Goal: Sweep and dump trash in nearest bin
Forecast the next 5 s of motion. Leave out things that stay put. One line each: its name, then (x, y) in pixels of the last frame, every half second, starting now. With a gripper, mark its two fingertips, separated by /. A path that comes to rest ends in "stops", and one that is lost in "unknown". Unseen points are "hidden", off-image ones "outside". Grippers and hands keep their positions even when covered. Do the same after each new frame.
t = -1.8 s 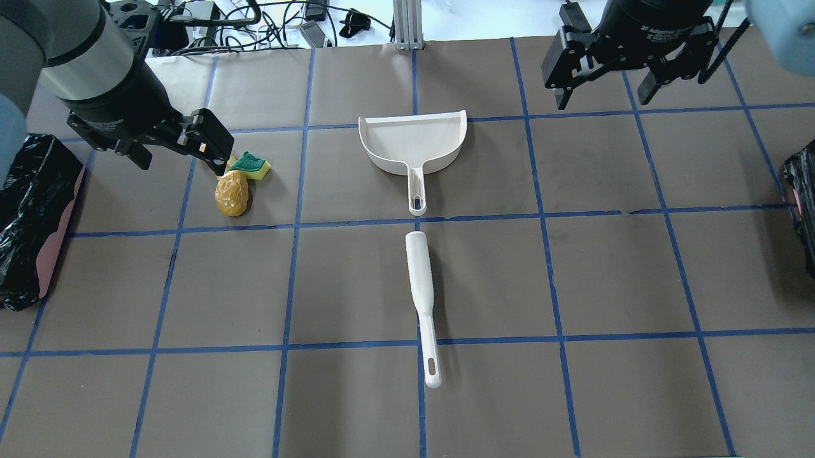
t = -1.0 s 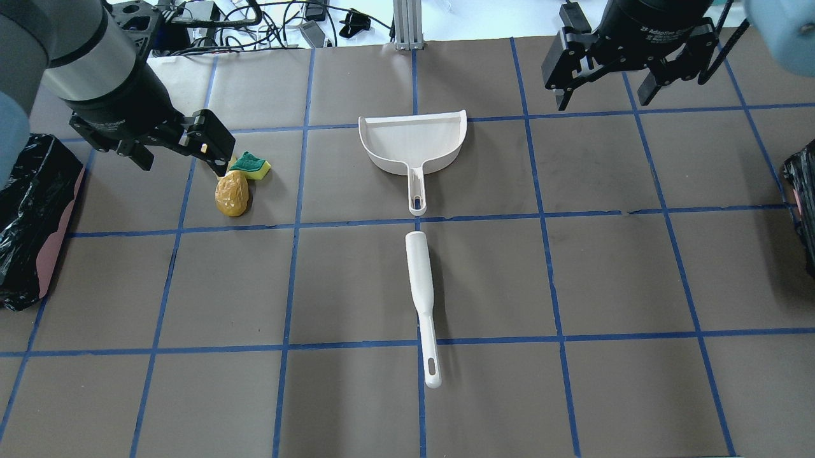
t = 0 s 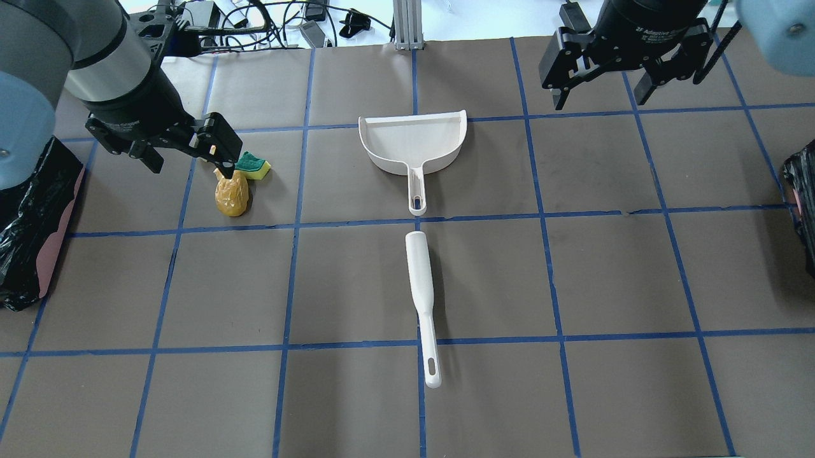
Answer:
robot's left gripper: (165, 169)/(230, 174) (163, 170)/(228, 175) (174, 166)/(236, 170) (203, 152)/(260, 153) (229, 141)/(281, 139) (261, 126)/(311, 120) (294, 122)/(342, 120) (344, 128)/(392, 127) (374, 145)/(420, 143) (393, 171)/(439, 167) (393, 200)/(439, 197)
robot's right gripper: (560, 103)/(635, 99) (558, 109)/(633, 105) (502, 200)/(569, 195) (433, 283)/(493, 278) (416, 332)/(468, 325) (405, 346)/(453, 337) (412, 347)/(447, 340) (422, 347)/(438, 344) stops

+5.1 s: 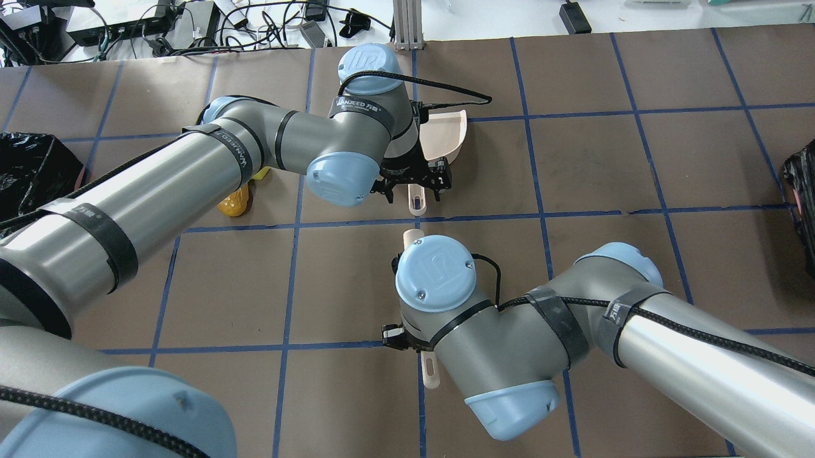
white dustpan: (414, 148) (428, 146) (415, 139) (377, 125) (329, 105) (268, 117) (203, 137) (145, 157) (103, 163) (103, 185) (109, 187)
white hand brush: (422, 303) (422, 303) (422, 303) (422, 303) (424, 302) (420, 297) (404, 277) (384, 249) (353, 208) (327, 204) (315, 210)
robot's left gripper: (394, 200)/(438, 198) (408, 202)/(426, 202) (403, 195)/(420, 196) (351, 179)/(368, 181) (279, 159)/(297, 163) (189, 153)/(202, 162) (98, 159)/(103, 173) (37, 161)/(37, 177) outside (5, 167)/outside (17, 171)/(11, 184)
robot's right gripper: (420, 345)/(435, 344) (420, 345)/(435, 344) (419, 345)/(434, 344) (419, 345)/(434, 344) (413, 343)/(428, 345) (403, 340)/(418, 345) (391, 327)/(405, 333) (361, 282)/(374, 289) (331, 243)/(343, 250) (303, 241)/(313, 248) (292, 249)/(303, 256)

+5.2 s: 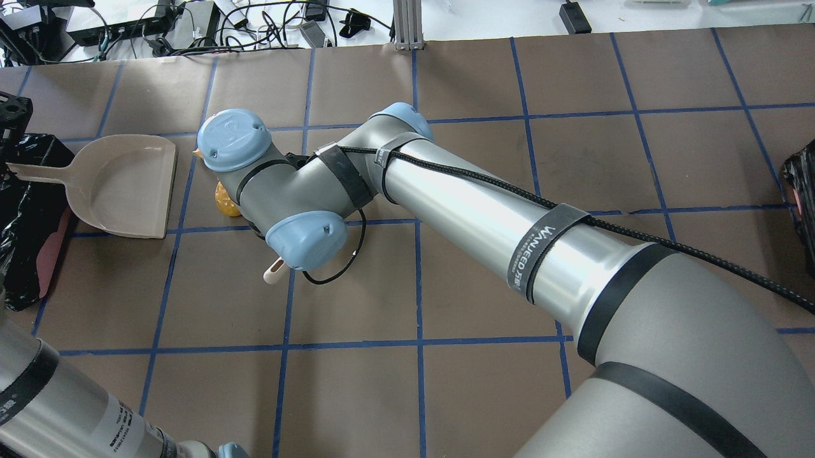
white dustpan: (112, 184) (139, 173) (148, 174) (148, 174) (151, 175) (158, 176) (169, 178) (172, 178) (170, 177) (147, 166) (94, 158)
white hand brush: (313, 212) (303, 213) (270, 210) (244, 211) (209, 208) (189, 206) (191, 202) (231, 191) (294, 178) (358, 219) (398, 276)
green and yellow sponge: hidden hidden hidden (246, 165) hidden hidden hidden hidden (192, 163) (173, 152) (121, 145)
golden oval bread roll: (232, 193) (232, 193) hidden hidden hidden hidden (159, 196) (187, 198) (188, 198) (168, 189) (117, 184)
small curved croissant: (216, 156) (216, 156) hidden (222, 154) hidden hidden hidden (166, 171) (165, 169) (143, 158) (90, 152)
robot's left gripper: (21, 170)/(16, 183) (53, 160)/(48, 173) (61, 159)/(56, 172) (61, 159)/(55, 172) (60, 159)/(55, 172) (75, 162)/(69, 174) (86, 162)/(80, 174) (88, 164)/(83, 176) (86, 162)/(81, 174) (59, 150)/(53, 163) outside
robot's right gripper: (291, 251)/(302, 257) (282, 252)/(293, 259) (249, 248)/(260, 254) (221, 252)/(233, 257) (190, 249)/(203, 252) (170, 261)/(185, 260) (185, 250)/(200, 250) (214, 243)/(229, 244) (282, 225)/(297, 226) (353, 264)/(368, 264) (401, 329)/(416, 328)

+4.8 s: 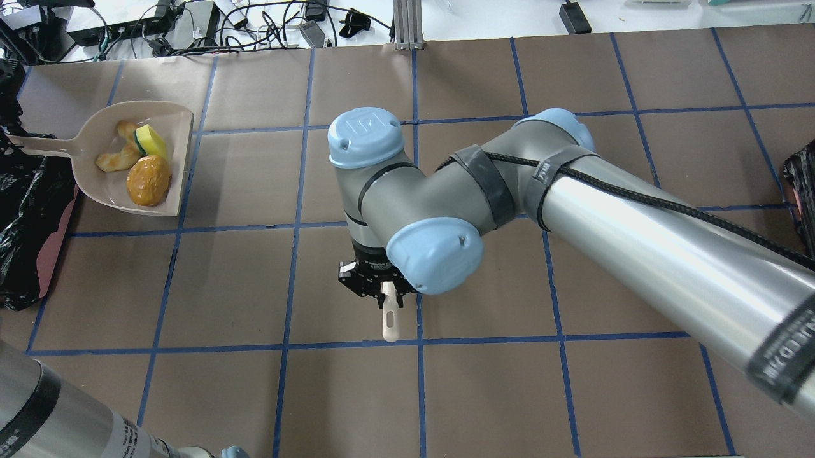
white dustpan: (124, 156) (59, 160) hidden hidden hidden hidden hidden hidden hidden hidden (24, 100)
white hand brush: (386, 257) (413, 299) (416, 304) stops
green and yellow sponge: (150, 142) (86, 147) hidden hidden hidden hidden hidden hidden hidden hidden hidden
golden oval bread roll: (148, 181) (81, 187) hidden hidden hidden hidden hidden hidden hidden hidden hidden
small curved croissant: (121, 150) (53, 155) hidden hidden hidden hidden hidden (10, 211) hidden hidden hidden
robot's left gripper: (28, 145)/(22, 159) outside outside outside outside outside outside outside outside outside outside
robot's right gripper: (382, 301)/(398, 301) (410, 345)/(426, 344) (415, 349)/(430, 349) (415, 348)/(430, 348) (412, 344)/(427, 345) (399, 339)/(439, 340) (390, 299)/(441, 298) (370, 225)/(435, 223) (434, 155)/(504, 155) (533, 145)/(604, 140) (562, 155)/(635, 150)

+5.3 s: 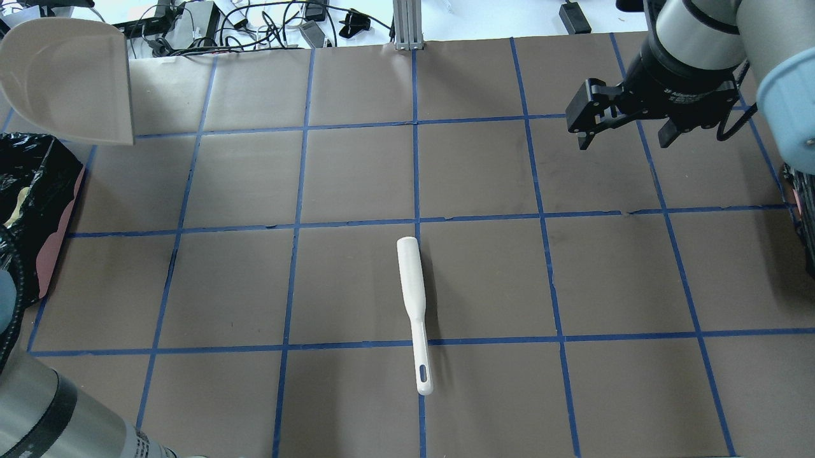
white dustpan: (59, 79) (129, 70) (191, 75) (238, 83) (275, 93) (310, 105) (344, 116) (372, 126) (400, 136) (408, 141) (413, 145)
robot's left gripper: outside (12, 69)/(17, 85) (93, 94)/(103, 106) (172, 116)/(187, 124) (228, 135)/(244, 138) (273, 147)/(291, 149) (328, 160)/(346, 161) (366, 167)/(382, 167) (386, 178)/(403, 178) (399, 182)/(417, 181) (401, 188)/(417, 188)

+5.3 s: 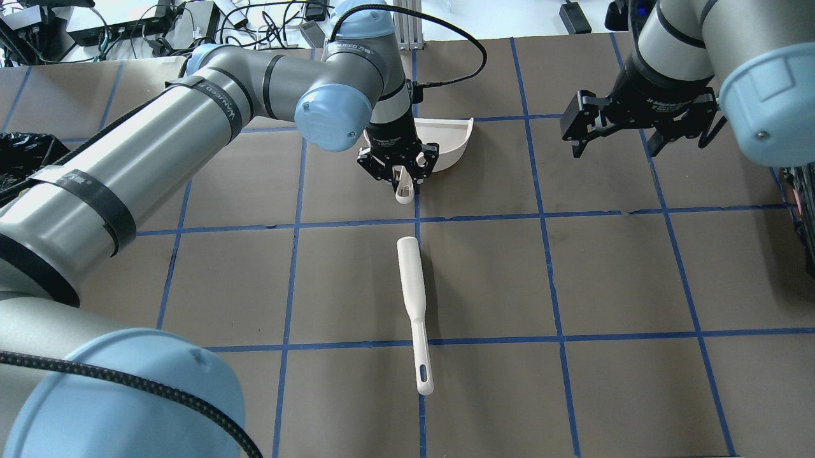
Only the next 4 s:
robot's left gripper: (400, 192)/(417, 191) (403, 190)/(420, 189) (406, 192)/(428, 191) (392, 182)/(439, 180) (357, 161)/(405, 164) (302, 135)/(353, 138) (244, 118)/(300, 117) (203, 113)/(264, 108) (203, 122)/(267, 113)
robot's right gripper: (579, 151)/(648, 150) (579, 150)/(649, 150) (579, 150)/(648, 150) (578, 150)/(647, 150) (577, 150)/(646, 150) (579, 150)/(648, 150) (582, 142)/(653, 142) (584, 122)/(656, 122) (581, 119)/(654, 119)

